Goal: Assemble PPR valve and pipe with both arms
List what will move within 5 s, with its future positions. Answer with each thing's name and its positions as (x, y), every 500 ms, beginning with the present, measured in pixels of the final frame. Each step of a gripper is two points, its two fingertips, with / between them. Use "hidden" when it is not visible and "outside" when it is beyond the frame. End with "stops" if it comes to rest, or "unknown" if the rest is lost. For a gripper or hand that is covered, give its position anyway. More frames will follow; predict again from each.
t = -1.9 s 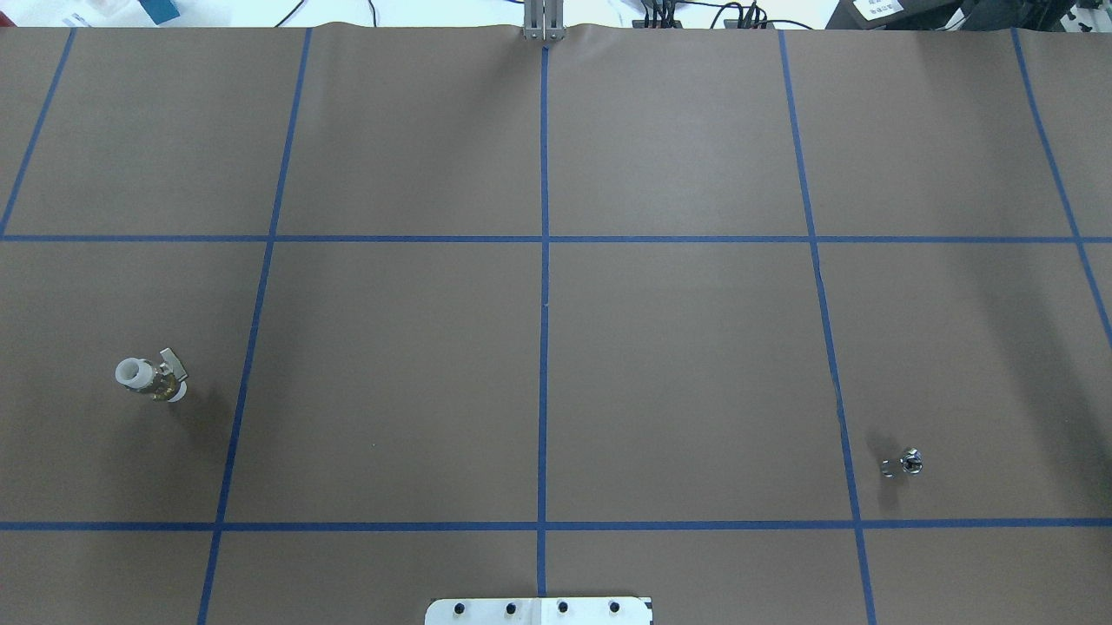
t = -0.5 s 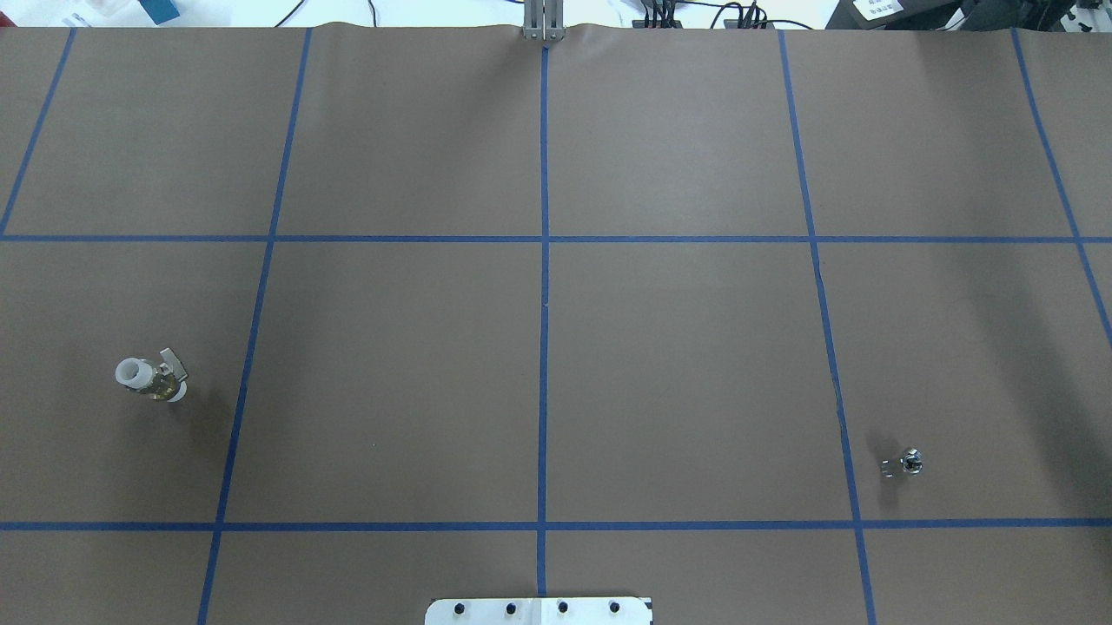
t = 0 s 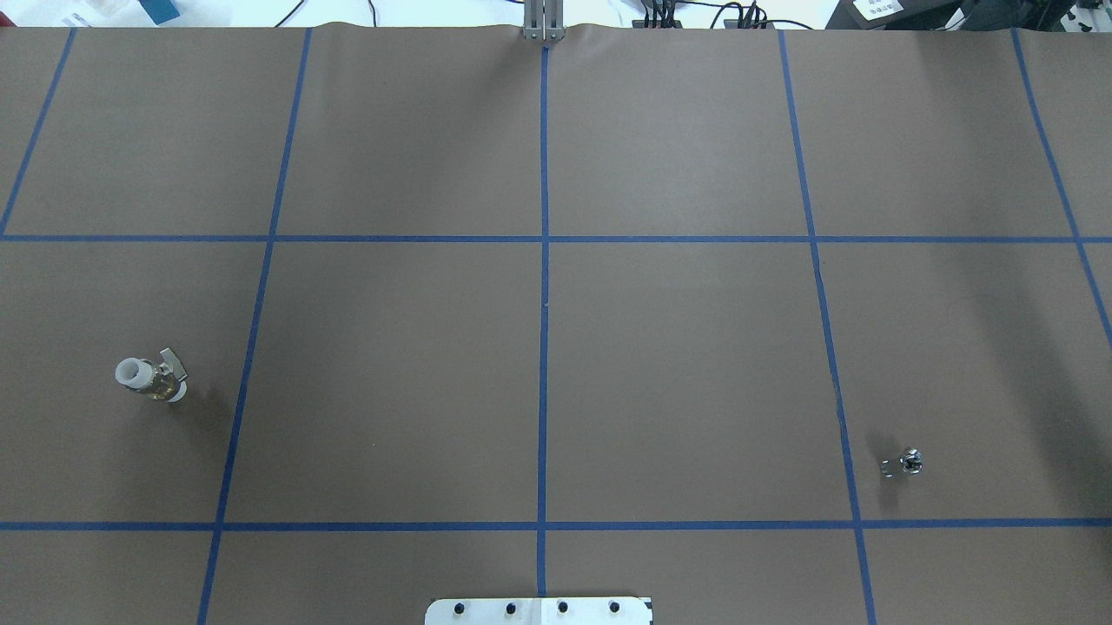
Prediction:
white and brass PPR valve: (153, 377) (153, 377) (153, 377) (153, 377) (153, 377) (153, 377) (153, 377) (153, 377) (153, 377) (156, 378) (204, 359)
robot's left gripper: outside outside (30, 271)/(105, 281) (58, 319)/(130, 326) (90, 349)/(162, 349) (101, 359)/(172, 358) (99, 362)/(170, 361) (108, 366)/(170, 366) (117, 374)/(175, 375) (132, 377)/(167, 378) (138, 376)/(172, 377)

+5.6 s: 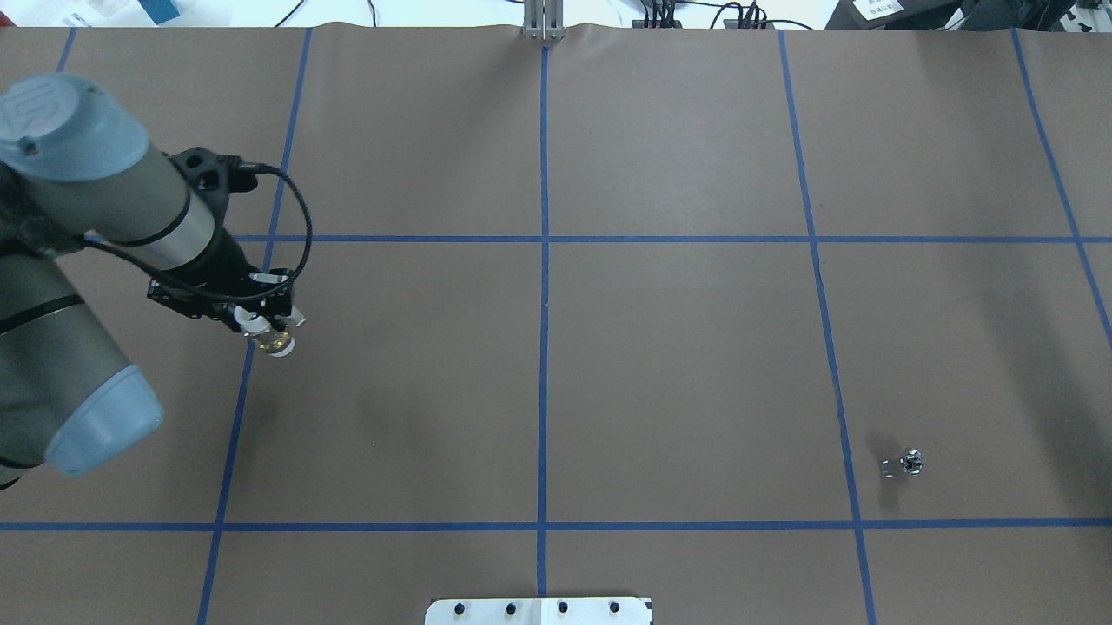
white and brass PPR valve: (269, 332) (376, 290) (492, 248) (545, 252) (549, 266) (551, 275) (549, 277) (548, 282) stops
robot's left gripper: (243, 325)/(280, 324) (382, 274)/(418, 268) (486, 245)/(519, 237) (529, 254)/(561, 246) (531, 264)/(562, 257) (533, 274)/(564, 268) (529, 276)/(560, 269) (529, 280)/(560, 274) (531, 285)/(562, 279) (514, 286)/(575, 273) (504, 260)/(571, 243)

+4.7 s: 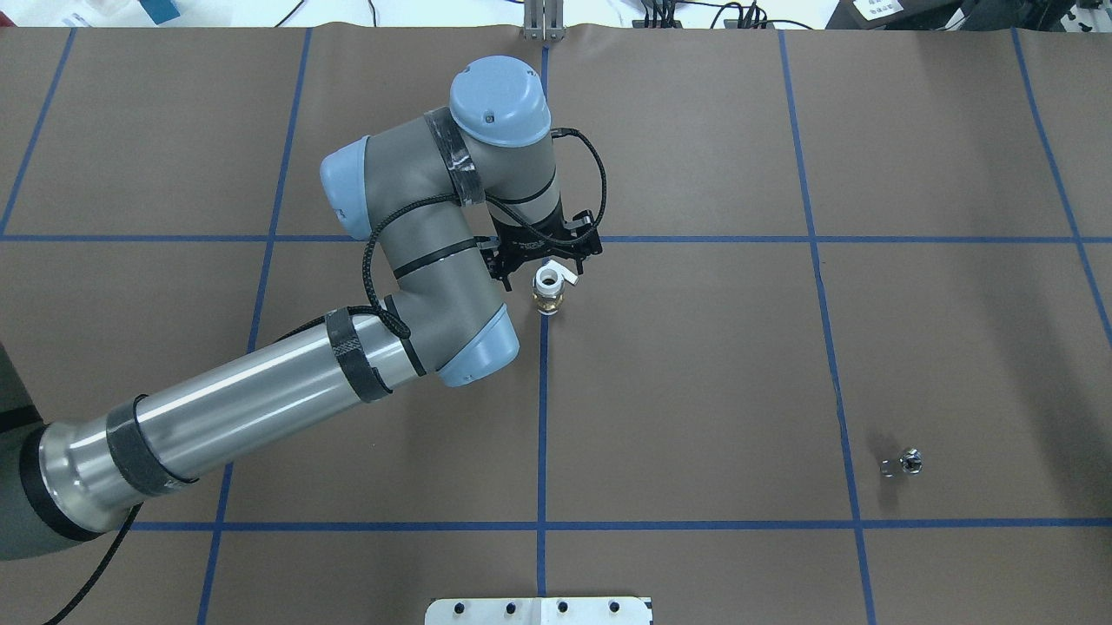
robot's left gripper: (510, 282)/(574, 268) (488, 236)/(559, 217) (403, 216)/(478, 197) (347, 211)/(424, 194) stops
robot's right gripper: outside outside (1107, 255)/outside (1060, 283)/outside (1005, 324)/(1082, 364) (946, 356)/(1016, 404) (921, 404)/(989, 450) (889, 420)/(955, 465) (871, 425)/(936, 468) (868, 436)/(932, 475) (874, 439)/(931, 475)

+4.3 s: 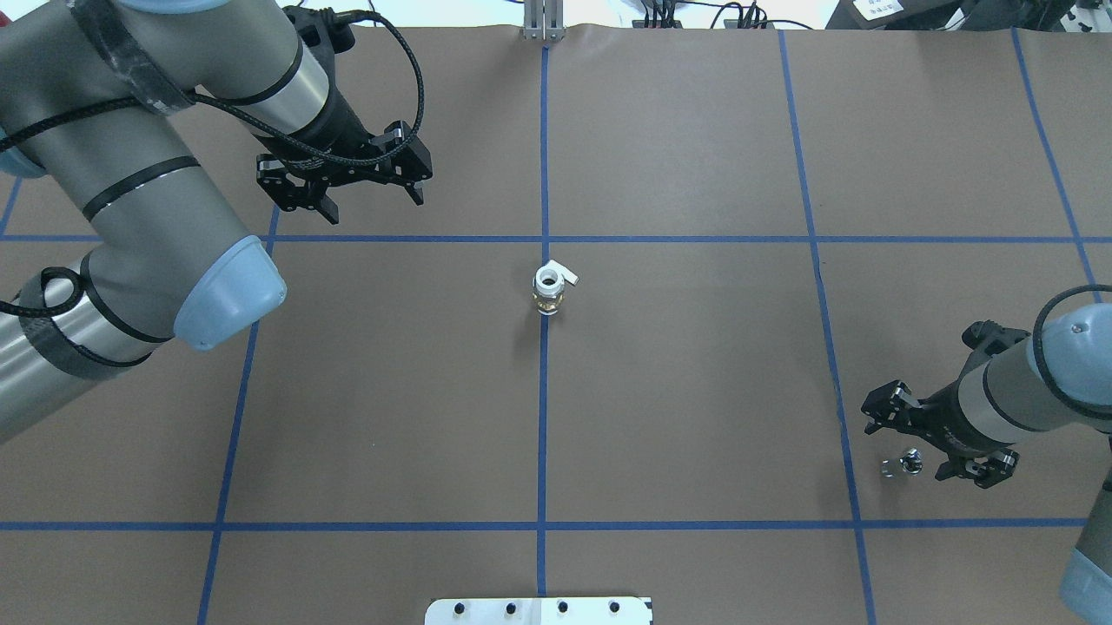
small chrome pipe fitting: (903, 464) (903, 464) (903, 464) (903, 464) (903, 464) (900, 458) (885, 418) (856, 366) (795, 303) (739, 255) (663, 248)
robot's left gripper: (339, 215)/(416, 198) (340, 215)/(417, 198) (340, 215)/(416, 198) (339, 216)/(416, 199) (339, 216)/(416, 199) (339, 215)/(416, 199) (338, 216)/(414, 200) (311, 210)/(387, 200) (245, 201)/(319, 203) (178, 202)/(251, 212) (135, 190)/(207, 204)
robot's right gripper: (868, 434)/(933, 475) (871, 438)/(931, 475) (876, 441)/(931, 475) (874, 442)/(926, 475) (875, 446)/(917, 473) (883, 455)/(903, 469) (885, 435)/(905, 449) (841, 362)/(862, 377) (770, 285)/(793, 298) (718, 254)/(742, 261) (633, 239)/(656, 243)

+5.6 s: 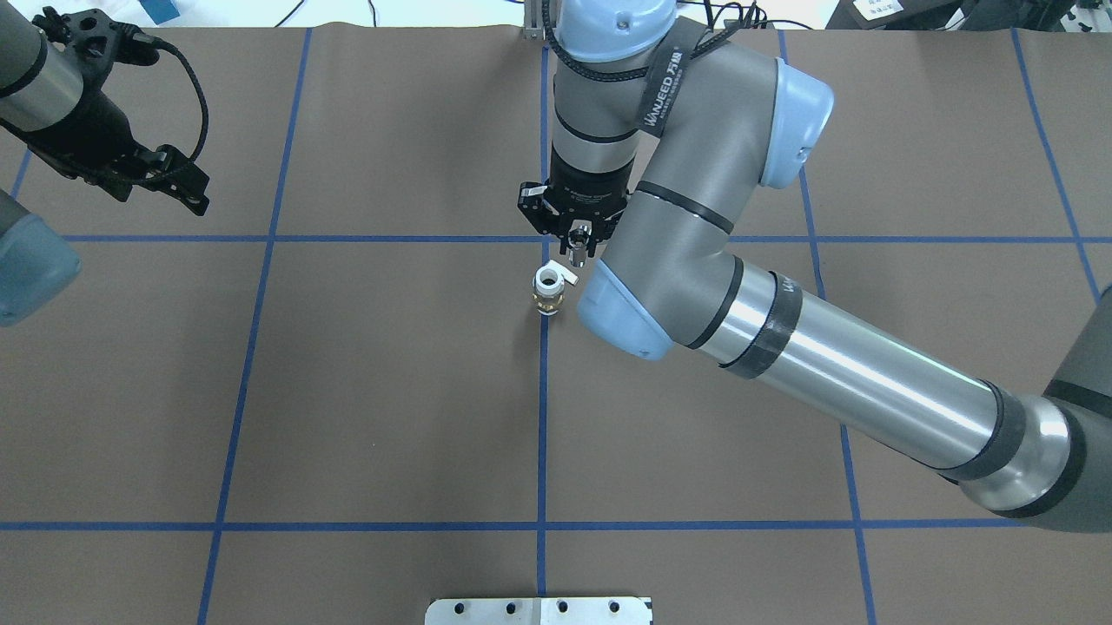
robot's right gripper: (567, 248)/(590, 251) (530, 243)/(552, 245) (526, 243)/(548, 246) (536, 254)/(557, 256) (539, 259)/(560, 262) (534, 267)/(556, 270) (535, 269)/(557, 272) (538, 269)/(559, 272) (540, 270)/(561, 273) (536, 268)/(557, 271) (527, 265)/(565, 270)

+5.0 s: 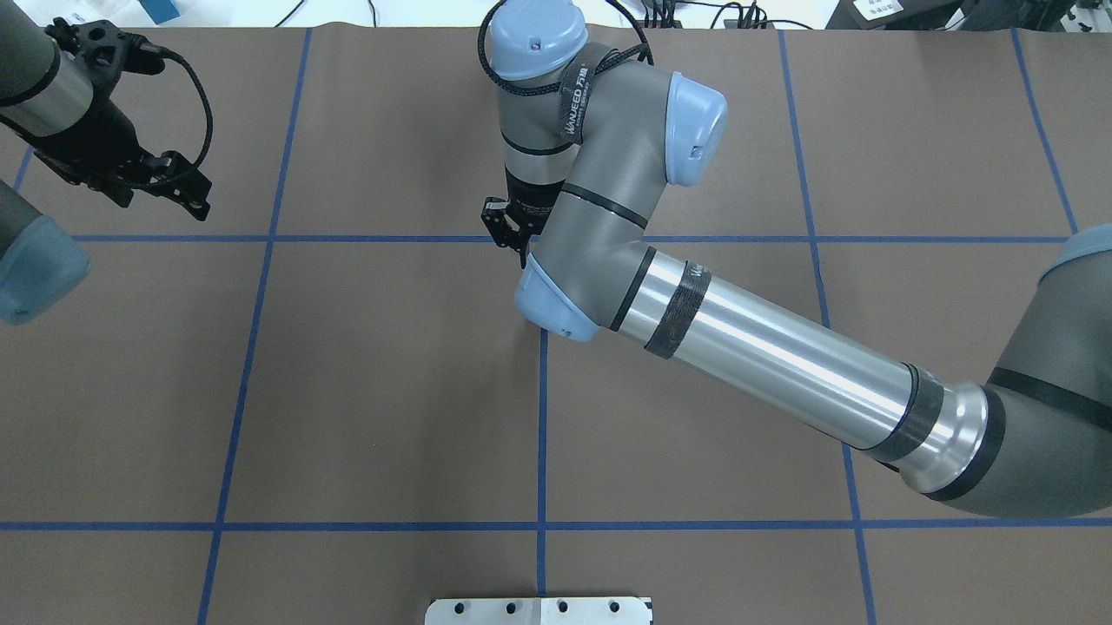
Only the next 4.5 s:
robot's left gripper: (131, 201)/(202, 214) (132, 200)/(204, 213) (114, 192)/(182, 213) outside/(10, 198) outside outside outside outside outside outside
robot's right gripper: (527, 265)/(566, 270) (511, 255)/(579, 264) (584, 192)/(659, 199) (869, 144)/(944, 129) (1062, 151)/outside outside outside stops

